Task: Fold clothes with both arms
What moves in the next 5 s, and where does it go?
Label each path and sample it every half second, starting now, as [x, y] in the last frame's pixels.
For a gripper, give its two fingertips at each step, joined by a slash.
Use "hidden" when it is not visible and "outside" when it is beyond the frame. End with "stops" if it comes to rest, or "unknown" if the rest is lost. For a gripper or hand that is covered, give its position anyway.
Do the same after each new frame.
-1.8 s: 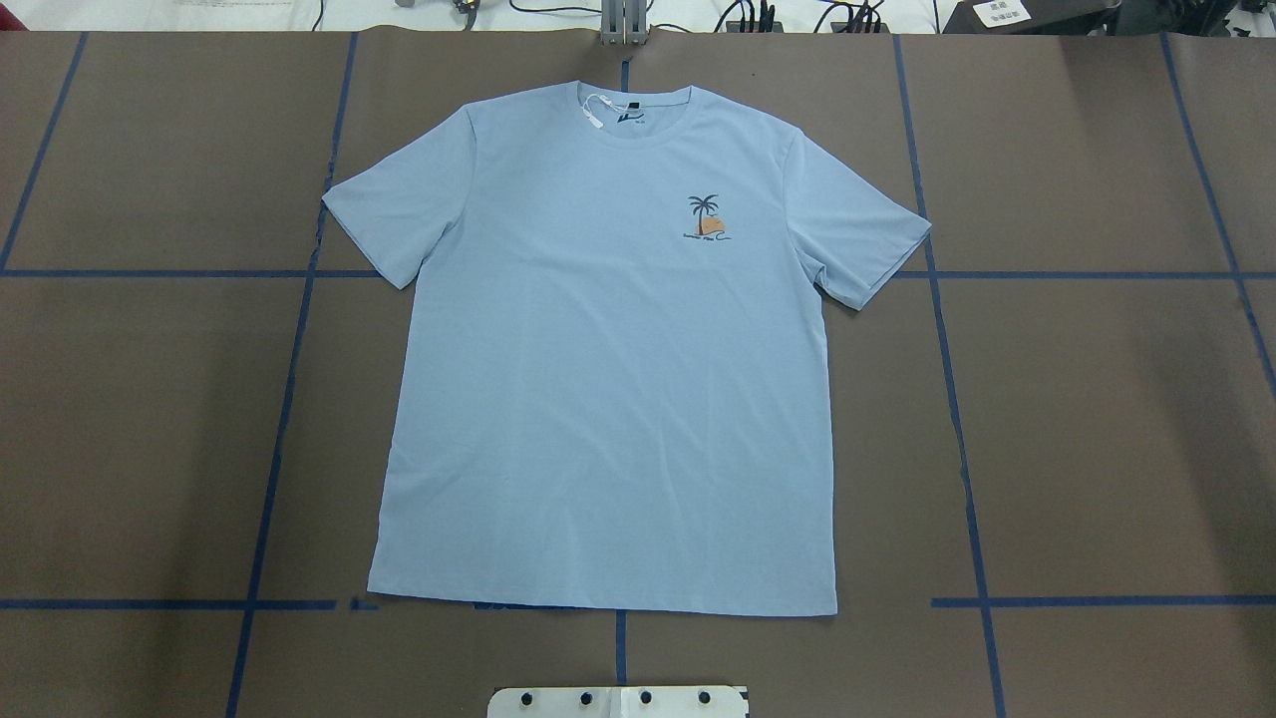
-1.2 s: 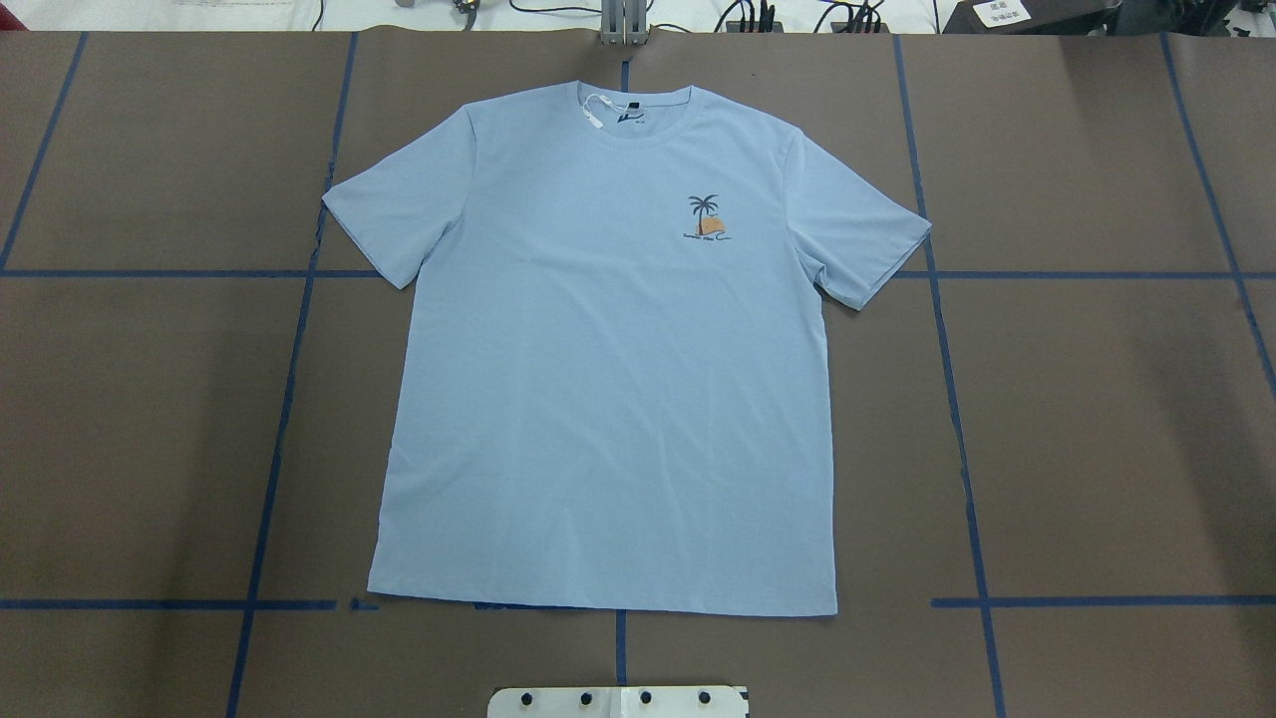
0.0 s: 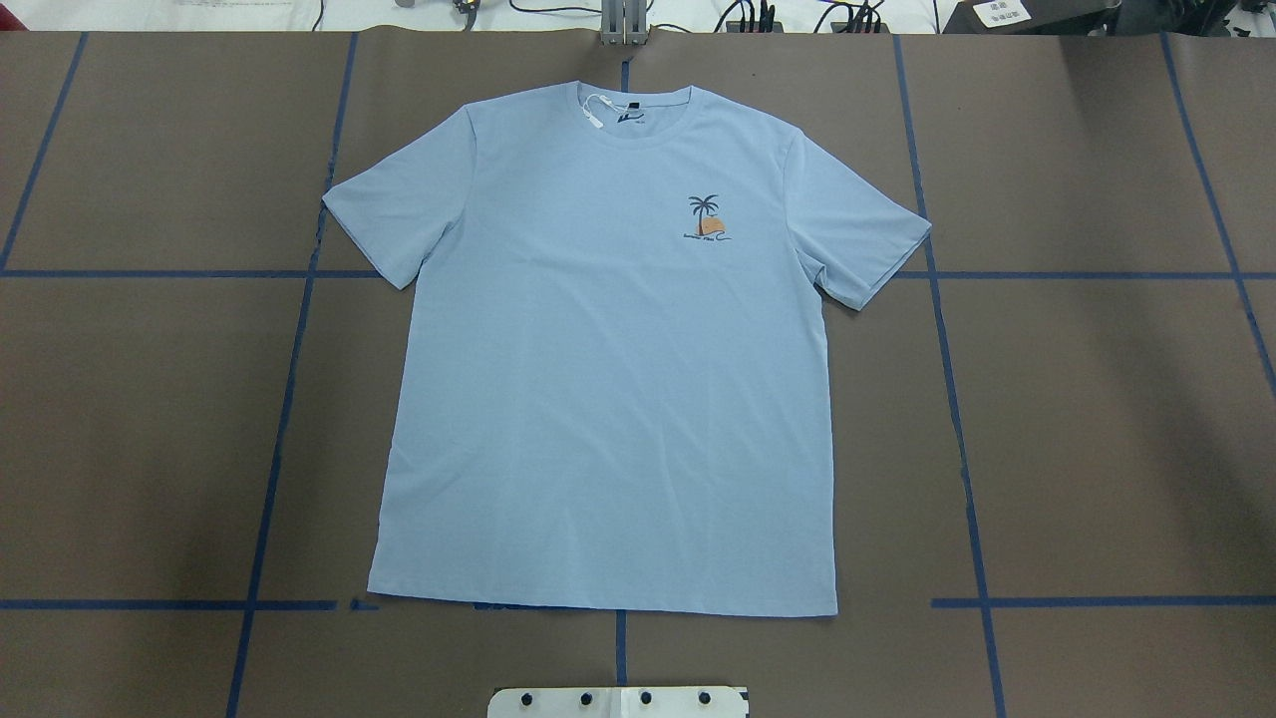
robot's right gripper: outside [1274, 168]/outside [1070, 166]/[1136, 153] [925, 193]/[983, 190] [914, 224]/[951, 221] [916, 237]/[948, 234] [908, 230]/[938, 227] [911, 229]/[932, 227] [906, 213]/[906, 213] [852, 185]/[852, 185] [753, 192]/[753, 192]

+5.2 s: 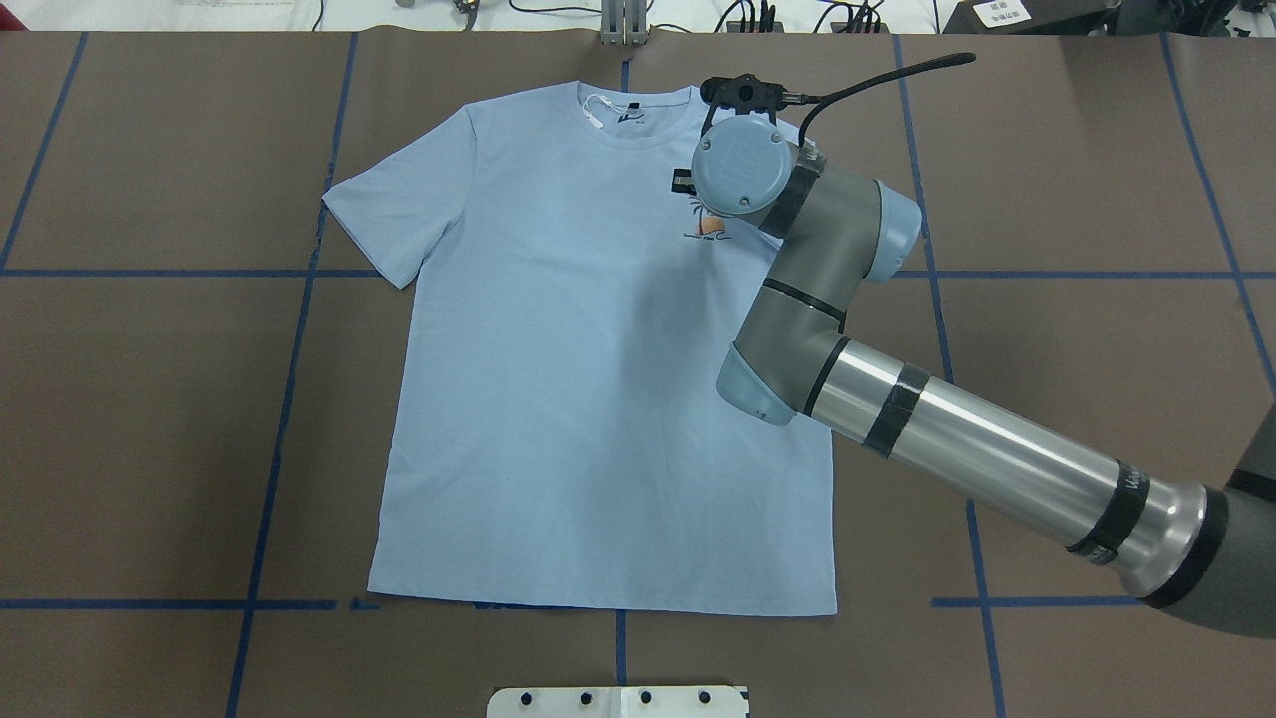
robot's left gripper: outside outside outside outside outside outside [75, 110]/[133, 120] [238, 142]/[278, 145] [304, 171]/[336, 173] [316, 185]/[348, 187] [325, 189]/[348, 191]
robot's right gripper: [725, 193]/[725, 193] [719, 185]/[720, 185] [712, 160]/[712, 160] [698, 157]/[716, 165] [688, 138]/[749, 148] [814, 83]/[890, 78] [1021, 63]/[1095, 50] [1088, 73]/[1162, 58] stops

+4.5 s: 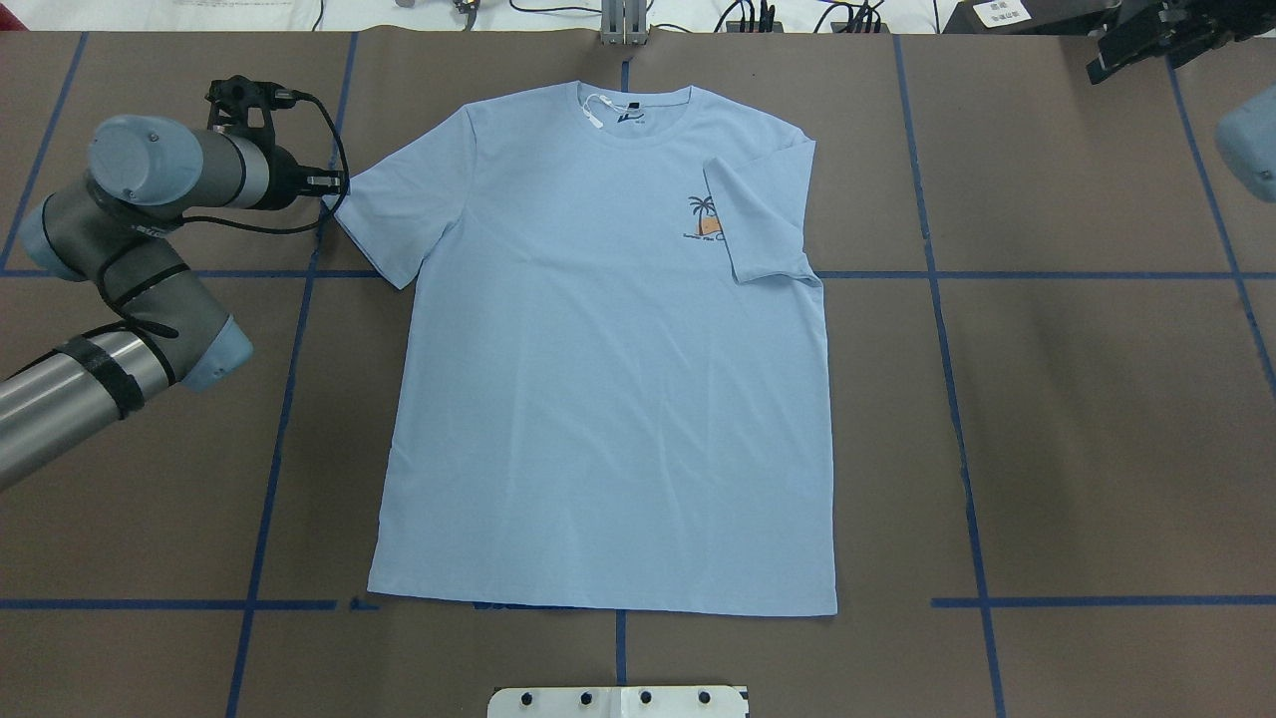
robot's left gripper: [317, 185]/[349, 187] [325, 189]/[348, 191] [344, 188]/[344, 188] [389, 175]/[390, 175] [467, 185]/[468, 185] [506, 183]/[506, 183] [515, 187]/[521, 187] [479, 194]/[542, 194] [445, 248]/[515, 250] [398, 380]/[468, 380] [338, 505]/[411, 499]
robot's right gripper: [1092, 76]/[1166, 61] [1092, 75]/[1166, 61] [1092, 75]/[1166, 60] [1091, 76]/[1165, 62] [1089, 78]/[1163, 64] [1086, 82]/[1159, 68] [1080, 85]/[1154, 71] [1015, 140]/[1089, 135] [908, 272]/[985, 286] [848, 453]/[925, 479] [824, 525]/[900, 555]

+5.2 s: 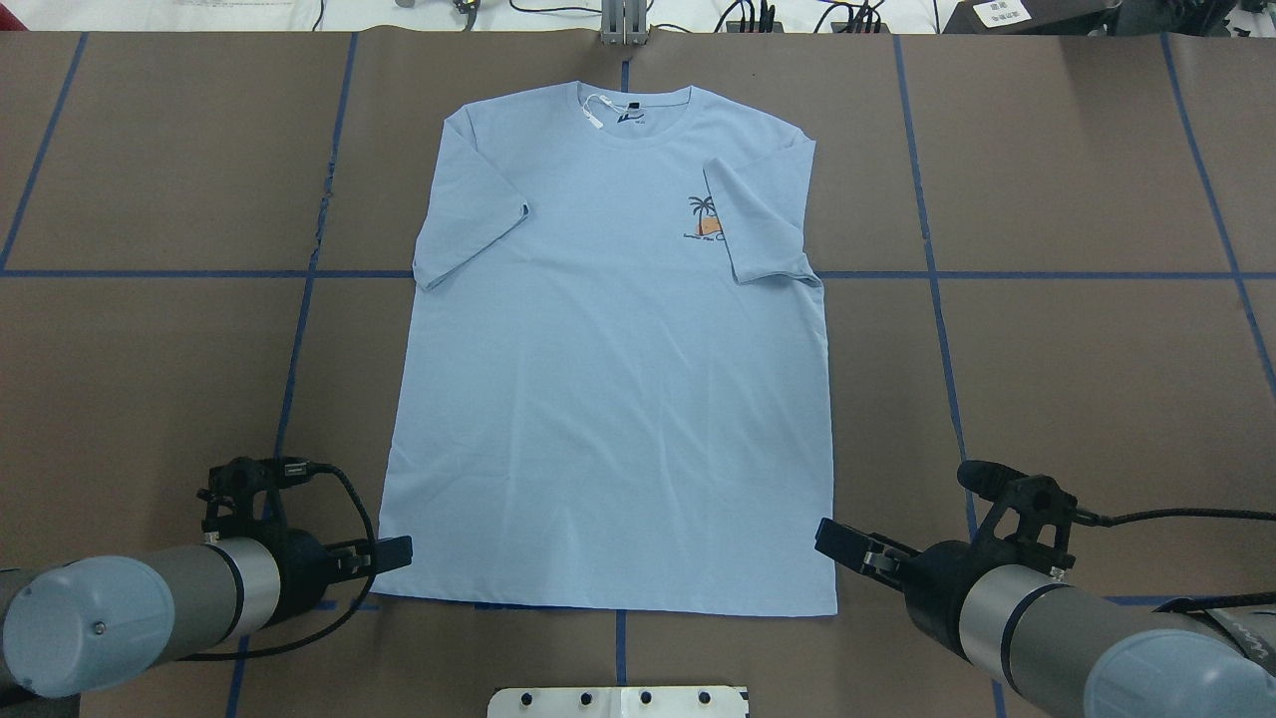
robot's left gripper: [337, 547]/[409, 539] [367, 582]/[413, 572] [368, 584]/[414, 574] [368, 585]/[412, 575] [380, 583]/[406, 577] [395, 580]/[396, 579] [418, 578]/[419, 578] [428, 578]/[429, 577] stops
robot's right gripper: [822, 528]/[898, 557] [820, 529]/[896, 558] [818, 528]/[895, 557] [818, 528]/[894, 556] [818, 528]/[894, 556] [816, 533]/[890, 563] [825, 562]/[873, 588] [805, 578]/[852, 603] [808, 589]/[854, 612] stops

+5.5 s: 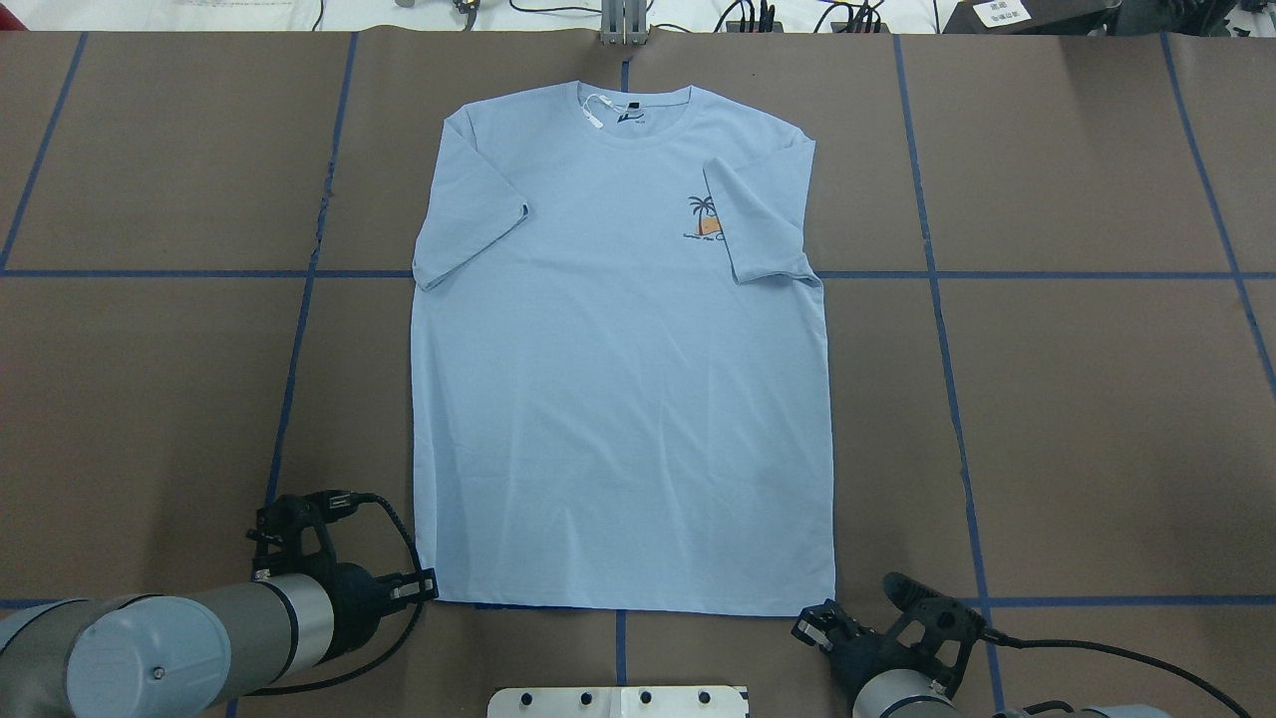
light blue T-shirt: [622, 355] [623, 359] [624, 389] [603, 467] [599, 409] [596, 362] [592, 346] stops
robot's left gripper: [430, 579]/[432, 579] [431, 578]/[433, 578] [415, 598]/[416, 597] [317, 651]/[319, 651] [308, 482]/[310, 481] [321, 323]/[323, 323] [367, 238]/[368, 238] [406, 207]/[407, 207] [409, 210]/[411, 210] [408, 212]/[409, 212] [397, 210]/[420, 211]
robot's right gripper: [822, 605]/[830, 609] [827, 603]/[827, 603] [854, 609]/[854, 609] [896, 613]/[897, 613] [886, 483]/[886, 483] [851, 328]/[852, 328] [811, 248]/[812, 249] [775, 229]/[776, 229] [779, 235]/[779, 235] stops

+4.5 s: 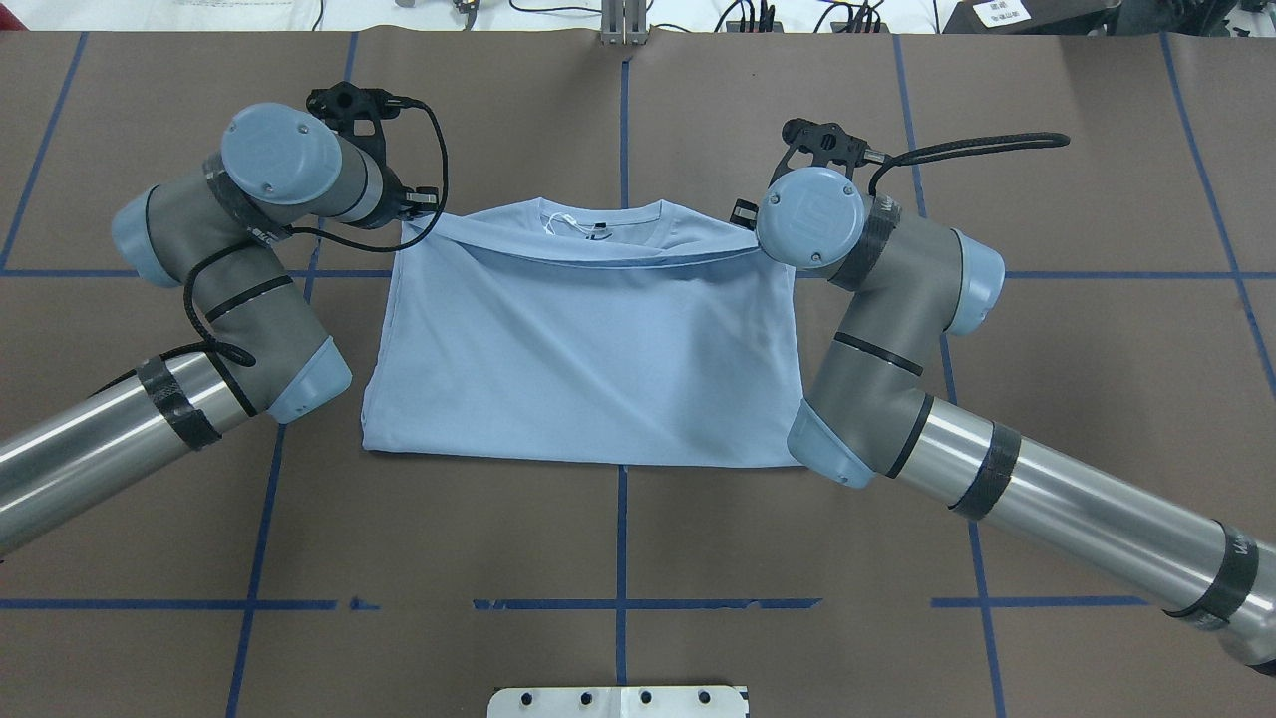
light blue T-shirt: [590, 339] [590, 339] [590, 339] [590, 339] [590, 339] [590, 339] [563, 323] [529, 302] [505, 274] [494, 261] [490, 259]
robot's left gripper: [408, 212]/[409, 212] [394, 209]/[423, 211] [343, 267]/[412, 277] [352, 390]/[407, 395] [369, 427]/[394, 428] [381, 428]/[382, 428] [347, 394]/[347, 394] [299, 243]/[300, 243] [324, 130]/[325, 131] [321, 111]/[344, 118] [315, 124]/[379, 142]
robot's right gripper: [780, 233]/[780, 233] [777, 227]/[788, 230] [758, 212]/[813, 224] [752, 210]/[821, 225] [752, 210]/[822, 225] [755, 212]/[824, 227] [756, 213]/[826, 228] [755, 212]/[824, 227] [751, 211]/[820, 226] [729, 203]/[797, 222] [638, 212]/[685, 233]

